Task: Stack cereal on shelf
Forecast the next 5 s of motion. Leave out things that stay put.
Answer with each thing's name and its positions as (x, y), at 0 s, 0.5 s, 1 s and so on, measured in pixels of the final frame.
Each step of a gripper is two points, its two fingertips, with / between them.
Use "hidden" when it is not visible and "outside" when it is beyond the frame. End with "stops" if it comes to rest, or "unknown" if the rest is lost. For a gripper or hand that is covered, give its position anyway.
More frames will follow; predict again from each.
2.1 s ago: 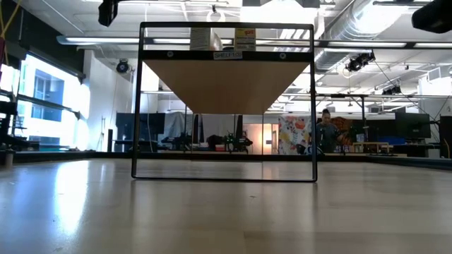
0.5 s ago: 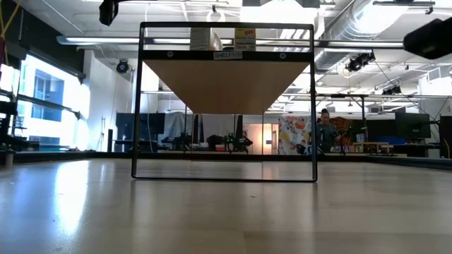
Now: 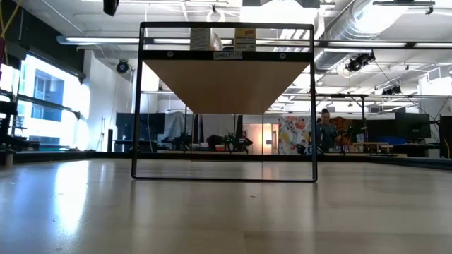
purple Raisin Bran cereal box: hidden hidden (177, 4) (122, 124) (100, 171) stops
purple Raisin Bran cereal box: (1, 54) (1, 54) (1, 54) (1, 54) (1, 54) (1, 54) (1, 54) (2, 52) (5, 42) (8, 32) (136, 7)
robot's right gripper: outside outside outside outside outside outside outside/(404, 14) (401, 7)/(405, 27) (397, 7)/(399, 27) (395, 7)/(398, 27) (386, 9)/(391, 28)

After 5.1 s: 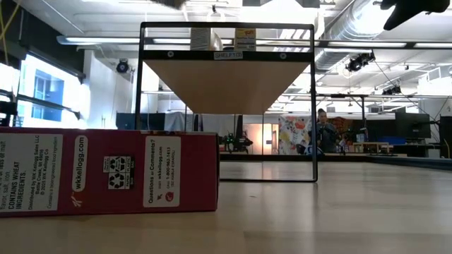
purple Raisin Bran cereal box: (168, 1) (170, 12) (174, 16) (172, 17) (174, 18) (174, 18) (174, 18) (174, 18) (175, 18) (180, 18) (187, 18)
robot's left gripper: outside (157, 2)/outside (164, 17)/(176, 5) (162, 17)/outside (177, 12)/outside (178, 6)/outside outside outside outside outside (203, 5)/(203, 5)
robot's right gripper: (385, 9)/(390, 28) (377, 10)/(383, 27) (376, 9)/(382, 27) (375, 7)/(381, 25) (374, 6)/(380, 24) (373, 6)/(379, 24) (366, 0)/(373, 20) outside/(368, 19) stops

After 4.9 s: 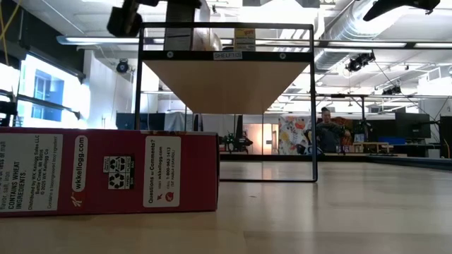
purple Raisin Bran cereal box: (100, 171) (100, 171) (100, 171) (100, 171) (100, 171) (100, 171) (100, 171) (100, 171) (100, 171) (118, 172) (130, 177)
robot's left gripper: (201, 6)/(201, 6) outside outside outside outside outside outside outside outside outside outside
robot's right gripper: outside/(366, 18) outside/(367, 18) outside outside outside (184, 93)/(184, 94) (191, 108)/(191, 108) (194, 105)/(194, 105) (183, 111)/(183, 111) (219, 147)/(219, 147) (260, 150)/(260, 150)

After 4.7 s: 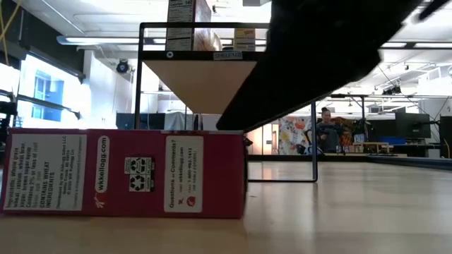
purple Raisin Bran cereal box: (126, 173) (133, 180) (129, 182) (151, 116) (189, 98) (232, 94) (249, 92) stops
robot's left gripper: outside outside (46, 195)/(46, 195) (43, 124)/(43, 124) outside outside outside outside outside outside outside
robot's right gripper: (232, 147)/(232, 147) (263, 149)/(263, 149) (260, 147)/(260, 147) (269, 152)/(269, 152) (278, 167)/(278, 167) (277, 167)/(277, 167) (324, 160)/(324, 160) outside outside outside outside

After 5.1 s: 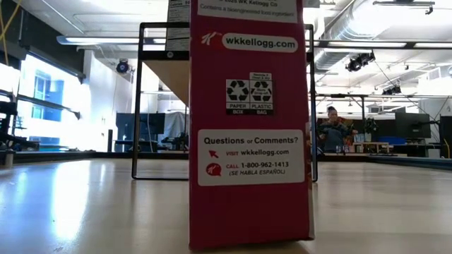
purple Raisin Bran cereal box: (250, 92) (250, 92) (250, 92) (250, 92) (250, 92) (250, 92) (250, 92) (250, 92) (264, 96) (299, 99) (359, 102)
robot's left gripper: outside outside outside outside outside outside outside (177, 74)/(177, 74) (216, 165)/(216, 165) (239, 173)/(239, 173) (295, 143)/(295, 143)

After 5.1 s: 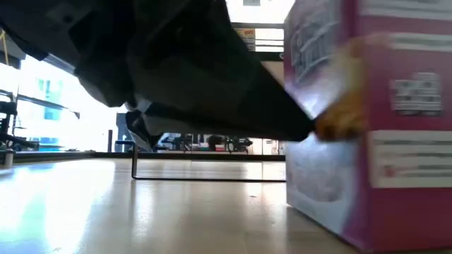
purple Raisin Bran cereal box: (371, 102) (378, 104) (378, 104) (378, 104) (378, 104) (378, 104) (378, 104) (383, 103) (385, 37) hidden (242, 2)
robot's left gripper: (313, 130)/(313, 130) (265, 108)/(265, 108) (182, 14)/(182, 14) outside outside outside outside outside outside outside outside
robot's right gripper: outside outside outside outside outside outside outside/(380, 15) (308, 31)/(377, 55) outside/(389, 9) outside outside

